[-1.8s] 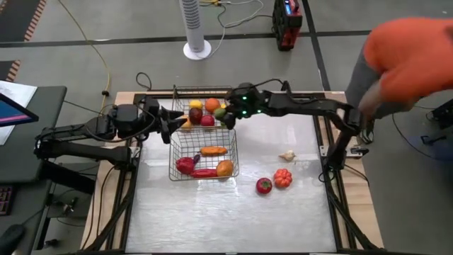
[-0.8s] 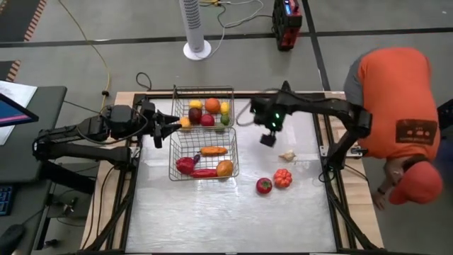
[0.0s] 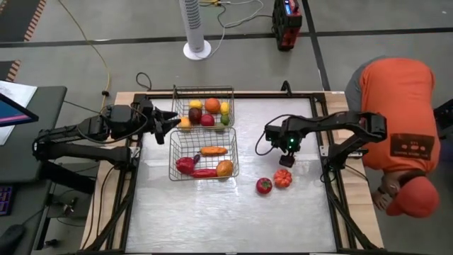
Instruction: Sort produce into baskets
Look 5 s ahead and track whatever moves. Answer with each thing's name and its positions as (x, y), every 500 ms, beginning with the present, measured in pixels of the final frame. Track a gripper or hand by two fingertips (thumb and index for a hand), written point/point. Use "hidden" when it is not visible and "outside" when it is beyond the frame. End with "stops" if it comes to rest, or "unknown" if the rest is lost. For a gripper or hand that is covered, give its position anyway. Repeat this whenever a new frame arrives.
garlic bulb: hidden hidden (236, 124) (224, 135) (213, 155) (212, 163) stops
red tomato with green stem: (264, 186) (264, 186) (264, 186) (264, 186) (264, 186) (264, 186) (264, 186) (264, 186) (264, 186) hidden (236, 135)
hand of passer-by on the left: (389, 202)/(386, 210) (386, 200)/(384, 210) (387, 200)/(385, 210) (387, 200)/(385, 210) (395, 162)/(391, 169) (401, 113)/(396, 119) (409, 75)/(405, 81) (427, 38)/(424, 45) (449, 13)/(452, 21) outside outside
robot's left gripper: (177, 114)/(180, 120) (177, 113)/(180, 118) (174, 109)/(178, 113) (177, 110)/(179, 118) (176, 118)/(176, 127) (177, 112)/(179, 120) (178, 106)/(182, 112) (184, 109)/(188, 115) (180, 111)/(183, 118) (173, 115)/(174, 123) (170, 116)/(171, 123)
robot's right gripper: (289, 162)/(295, 148) (288, 162)/(291, 153) (257, 140)/(262, 132) (214, 136)/(217, 129) (217, 156)/(225, 151) (254, 175)/(260, 163) (261, 184)/(263, 169) (265, 191)/(263, 172) (264, 195)/(264, 179) (255, 170)/(262, 155) (233, 144)/(242, 132)

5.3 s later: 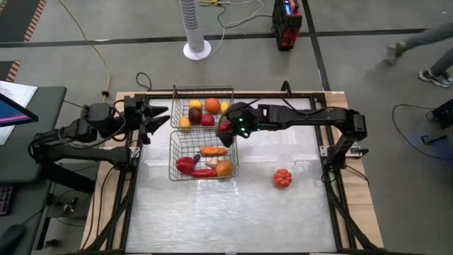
red tomato with green stem: (225, 127) (222, 113) (219, 114) stops
small orange pumpkin: (282, 178) (282, 178) (282, 178) (282, 178) (282, 178) (282, 178) (282, 178) (282, 178) (264, 162) (241, 147) (212, 132)
robot's left gripper: (168, 109)/(170, 116) (167, 108)/(169, 114) (168, 109)/(169, 114) (168, 110)/(170, 116) (169, 116)/(171, 122) (169, 116)/(170, 122) (169, 116)/(170, 123) (170, 117)/(171, 124) (170, 117)/(171, 123) (170, 119)/(171, 125) (170, 123)/(171, 128)
robot's right gripper: (217, 135)/(227, 124) (210, 113)/(221, 106) (221, 119)/(232, 111) (247, 150)/(256, 136) (257, 165)/(267, 149) (270, 168)/(281, 154) (282, 183)/(291, 167) (279, 185)/(288, 171) (268, 178)/(276, 165) (243, 151)/(253, 138) (209, 141)/(218, 129)

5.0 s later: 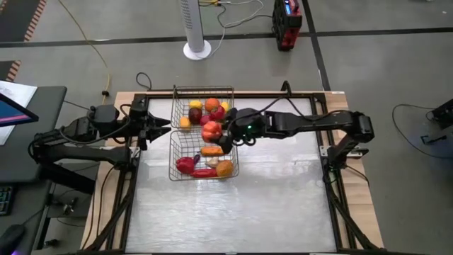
small orange pumpkin: (212, 132) (211, 138) (212, 141) (213, 142) (217, 143) (223, 153) stops
hand of passer-by on the right: outside outside outside outside (400, 9)/(402, 15) (337, 42)/(339, 49) (261, 42)/(265, 47) (164, 46)/(170, 51) (97, 14)/(105, 19) outside (30, 9)/(40, 13)
robot's left gripper: (170, 123)/(171, 128) (170, 123)/(171, 128) (191, 134)/(193, 139) (201, 132)/(204, 137) (203, 139)/(206, 146) (191, 128)/(194, 136) (173, 126)/(174, 133) (159, 118)/(161, 124) (158, 115)/(160, 119) (145, 108)/(147, 111) (156, 117)/(158, 119)
robot's right gripper: (210, 140)/(219, 128) (209, 145)/(218, 134) (210, 150)/(218, 136) (212, 150)/(219, 134) (208, 144)/(214, 126) (218, 145)/(225, 129) (234, 140)/(241, 126) (251, 139)/(258, 128) (270, 142)/(275, 134) (282, 138)/(285, 132) (287, 139)/(288, 135)

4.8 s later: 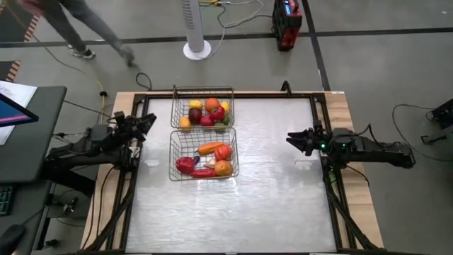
robot's left gripper: (154, 114)/(156, 116) (161, 120)/(162, 122) (170, 129)/(170, 131) (170, 129)/(171, 131) (168, 130)/(172, 135) (176, 141)/(177, 146) (176, 145)/(177, 152) (174, 136)/(176, 145) stops

